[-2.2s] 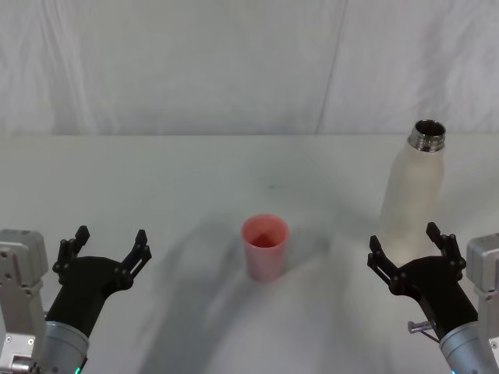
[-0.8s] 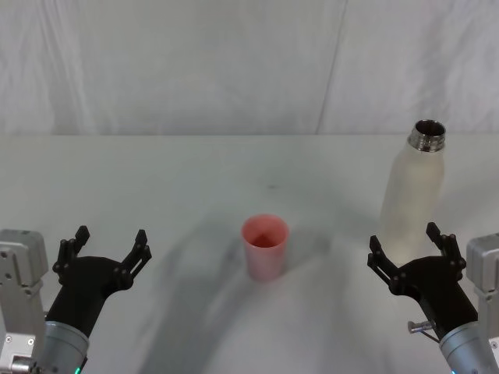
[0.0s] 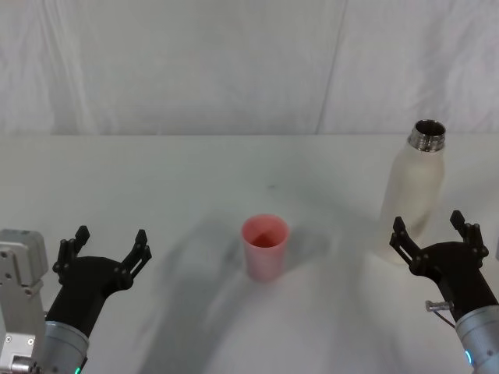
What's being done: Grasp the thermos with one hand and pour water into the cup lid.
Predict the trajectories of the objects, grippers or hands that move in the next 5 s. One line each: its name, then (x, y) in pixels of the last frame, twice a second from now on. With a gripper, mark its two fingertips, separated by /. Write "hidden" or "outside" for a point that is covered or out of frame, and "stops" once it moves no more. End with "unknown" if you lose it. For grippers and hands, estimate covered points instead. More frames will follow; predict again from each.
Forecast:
cream thermos with steel neck: (412, 195) (412, 195) (412, 195) (410, 193) (410, 193) (411, 193) (413, 190) (413, 181) (406, 168) (384, 168) (352, 186)
robot's right gripper: (398, 219)/(452, 215) (395, 212)/(446, 209) (389, 207)/(439, 204) (385, 198)/(434, 194) (385, 188)/(434, 184) (386, 188)/(432, 184) (389, 188)/(436, 183) (392, 177)/(441, 168) (386, 169)/(437, 148) (355, 176)/(399, 142) (326, 208)/(357, 167)

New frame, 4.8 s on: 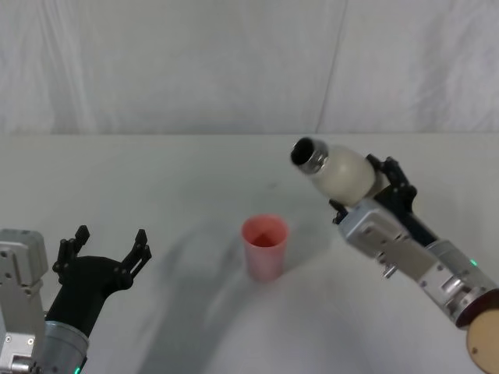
cream thermos with steel neck: (356, 181) (346, 195) (342, 200) (345, 197) (348, 195) (347, 196) (348, 187) (343, 192) (343, 195) (347, 190) (352, 184)
robot's right gripper: (333, 199)/(368, 160) (322, 215)/(350, 174) (320, 222)/(339, 180) (330, 214)/(346, 173) (328, 215)/(345, 173) (328, 215)/(344, 174) (328, 208)/(344, 166) (324, 213)/(337, 171) (326, 216)/(337, 175) (330, 211)/(339, 170) (335, 208)/(343, 167)

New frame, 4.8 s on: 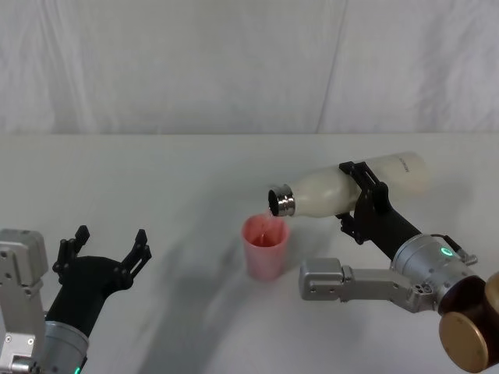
cream thermos with steel neck: (351, 185) (353, 183) (353, 179) (352, 176) (352, 175) (352, 175) (353, 173) (353, 173) (351, 178) (349, 182) (345, 183)
robot's right gripper: (334, 209)/(342, 167) (336, 207)/(345, 165) (335, 202)/(344, 161) (335, 200)/(343, 158) (334, 198)/(342, 157) (335, 198)/(343, 156) (336, 197)/(344, 156) (336, 197)/(343, 155) (334, 198)/(343, 156) (331, 203)/(345, 160) (324, 202)/(347, 160)

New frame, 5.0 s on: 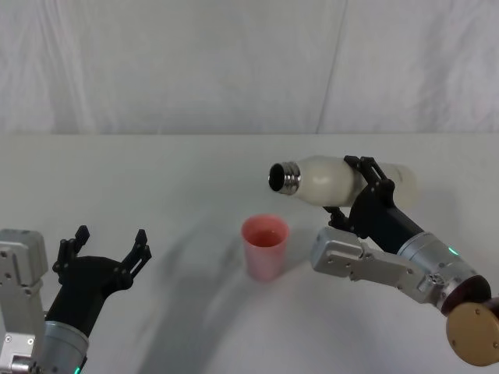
cream thermos with steel neck: (345, 183) (352, 178) (367, 180) (382, 177) (392, 177) (393, 176) (402, 173) (410, 179) (417, 186) (420, 187) (423, 186)
robot's right gripper: (324, 202)/(347, 160) (330, 196)/(362, 157) (343, 192)/(381, 159) (354, 184)/(399, 157) (367, 183)/(414, 160) (366, 182)/(413, 160) (375, 176)/(423, 160) (387, 179)/(436, 168) (394, 184)/(442, 177) stops

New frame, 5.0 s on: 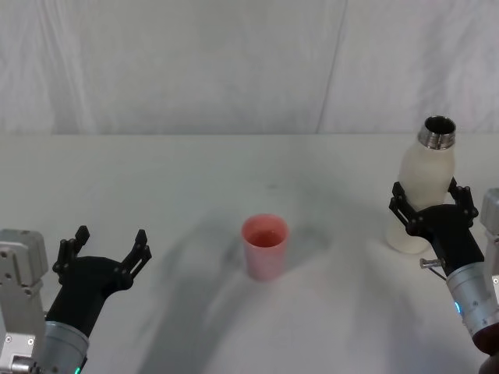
robot's right gripper: (398, 184)/(445, 178) (397, 182)/(444, 176) (395, 183)/(442, 177) (395, 184)/(442, 178) (396, 185)/(443, 179) (394, 186)/(444, 179) (395, 186)/(445, 180) (398, 191)/(449, 184) (404, 197)/(457, 190) (399, 223)/(452, 211) (383, 246)/(436, 233)

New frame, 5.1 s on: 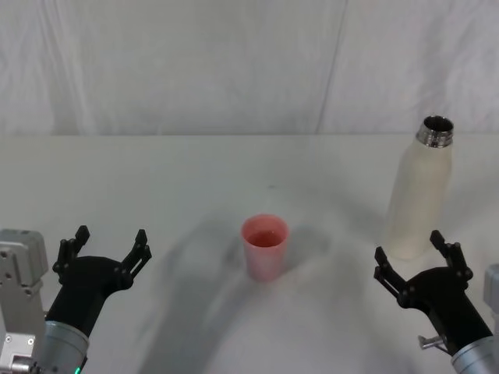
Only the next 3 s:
robot's right gripper: (378, 249)/(431, 235) (353, 257)/(403, 243) (341, 255)/(389, 240) (340, 250)/(387, 235) stops

